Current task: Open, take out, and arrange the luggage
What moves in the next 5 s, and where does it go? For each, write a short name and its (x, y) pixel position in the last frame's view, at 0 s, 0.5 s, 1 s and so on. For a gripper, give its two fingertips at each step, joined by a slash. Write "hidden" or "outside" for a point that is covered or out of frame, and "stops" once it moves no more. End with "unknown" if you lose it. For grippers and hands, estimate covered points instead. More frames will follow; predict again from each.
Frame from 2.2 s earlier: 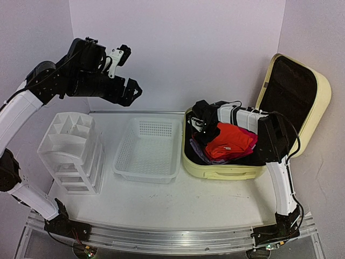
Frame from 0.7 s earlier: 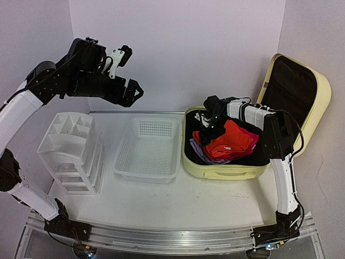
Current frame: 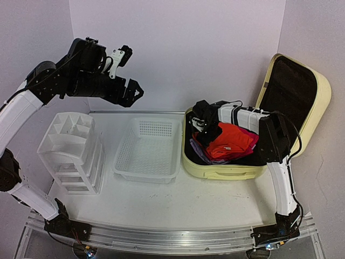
orange folded shirt: (224, 140) (224, 140) (224, 140) (224, 140) (224, 140) (225, 139) (226, 139) (226, 138) (226, 137) (222, 128) (199, 112)
robot's left gripper: (119, 86)/(142, 94) (119, 86)/(142, 94) (118, 86)/(141, 94) (116, 87)/(140, 95) (117, 88)/(140, 95) (118, 88)/(141, 95) (118, 88)/(141, 96) (119, 89)/(142, 96) (121, 90)/(144, 98) stops
robot's right gripper: (204, 146)/(213, 137) (203, 147)/(212, 138) (204, 147)/(210, 140) (206, 143)/(207, 142) (208, 142)/(211, 140) (208, 142)/(211, 140) (212, 139)/(213, 139) (210, 138)/(211, 138) (211, 134)/(212, 134) (212, 119)/(212, 120) (197, 90)/(198, 91)

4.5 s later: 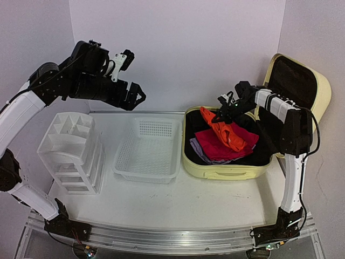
orange folded shirt: (223, 129) (200, 113) (178, 117) (159, 144) (153, 158) stops
robot's left gripper: (122, 91)/(144, 98) (123, 92)/(146, 100) (116, 92)/(139, 99) (113, 93)/(136, 99) (112, 93)/(134, 98) (112, 95)/(135, 101) (110, 106)/(132, 112) (106, 110)/(126, 112) (133, 138)/(136, 137) (138, 137)/(138, 136) (141, 136)/(141, 136)
robot's right gripper: (212, 122)/(213, 123) (202, 92)/(202, 92) (167, 107)/(167, 108) (147, 143)/(147, 143) (152, 169)/(152, 167) (144, 164)/(152, 151) (143, 155)/(150, 144) (142, 163)/(150, 156) (145, 172)/(152, 167) (146, 171)/(154, 165) (149, 165)/(155, 162)

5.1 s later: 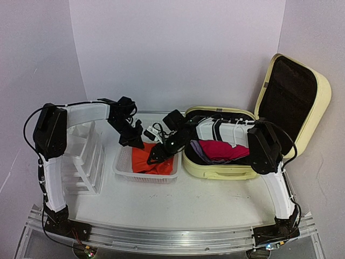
orange folded shirt: (152, 159) (152, 159) (152, 159) (152, 159) (152, 158) (153, 155) (154, 149) stops
white plastic basket: (148, 151) (148, 151) (148, 151) (148, 151) (148, 150) (149, 147) (151, 143) stops
robot's left gripper: (143, 148)/(144, 147) (139, 153)/(139, 153) (138, 141)/(145, 140) (125, 129)/(132, 128) (118, 135)/(125, 135) (119, 138)/(126, 138) (118, 143)/(127, 143) (123, 149)/(132, 150) (126, 144)/(136, 145) (143, 143)/(147, 143) (137, 143)/(141, 142)
robot's right gripper: (148, 163)/(154, 161) (149, 148)/(159, 142) (161, 141)/(170, 135) (158, 148)/(167, 135) (156, 154)/(161, 140) (158, 145)/(159, 143) (159, 135)/(159, 135) (160, 133)/(163, 127) (161, 126)/(173, 114) (156, 136)/(161, 133) (160, 160)/(163, 159)

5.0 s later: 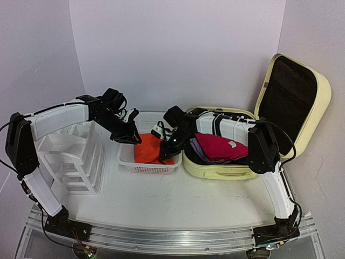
robot's left gripper: (137, 143)/(141, 142) (129, 138)/(136, 137) (122, 138)/(133, 137) (123, 136)/(135, 135) (151, 153)/(159, 155) (145, 169)/(152, 171) (143, 168)/(150, 171) (149, 153)/(157, 156) stops
robot's right gripper: (160, 160)/(163, 159) (163, 167)/(166, 165) (169, 136)/(187, 128) (205, 145)/(222, 138) (207, 154)/(222, 144) (211, 150)/(223, 142) (210, 146)/(224, 138) (202, 138)/(216, 133) (202, 145)/(216, 139) (207, 144)/(218, 138) (215, 141)/(227, 135)

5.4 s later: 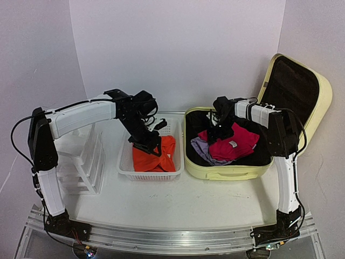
orange folded shirt: (154, 154) (154, 154) (154, 154) (154, 154) (153, 158) (152, 169) (152, 173) (152, 173) (152, 173) stops
magenta folded shirt: (230, 140) (229, 140) (230, 140) (231, 138) (229, 137) (228, 136) (219, 136) (192, 137) (168, 146) (155, 165) (151, 173)
white plastic basket: (151, 148) (151, 148) (151, 148) (151, 148) (151, 152) (149, 162) (148, 166) stops
robot's left gripper: (151, 153)/(160, 156) (154, 156)/(163, 158) (156, 161)/(165, 164) (157, 164)/(166, 166) (159, 174)/(167, 176) (155, 194)/(163, 198) (148, 152)/(160, 160) (121, 146)/(133, 152) (114, 139)/(126, 145) stops
robot's right gripper: (209, 144)/(221, 140) (209, 144)/(215, 142) (213, 143)/(214, 143) (216, 136)/(217, 136) (214, 132)/(215, 132) (214, 130)/(215, 130) (209, 132)/(210, 132) (184, 132)/(185, 132) (153, 147)/(154, 147) (146, 174)/(146, 173) (147, 187)/(147, 182)

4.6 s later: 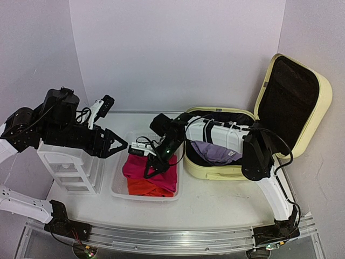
robot's left gripper: (114, 140)/(126, 145) (114, 141)/(127, 147) (117, 143)/(131, 149) (119, 144)/(133, 151) (118, 143)/(132, 150) (111, 134)/(127, 141) (114, 110)/(136, 121) (124, 93)/(147, 105) stops
robot's right gripper: (146, 177)/(146, 176) (147, 190)/(147, 184) (147, 184)/(154, 175) (142, 184)/(143, 183) (146, 193)/(149, 192) (160, 146)/(178, 137) (198, 146)/(216, 138) (195, 148)/(208, 142) (198, 157)/(210, 148) (204, 153)/(210, 148) (201, 154)/(211, 146)

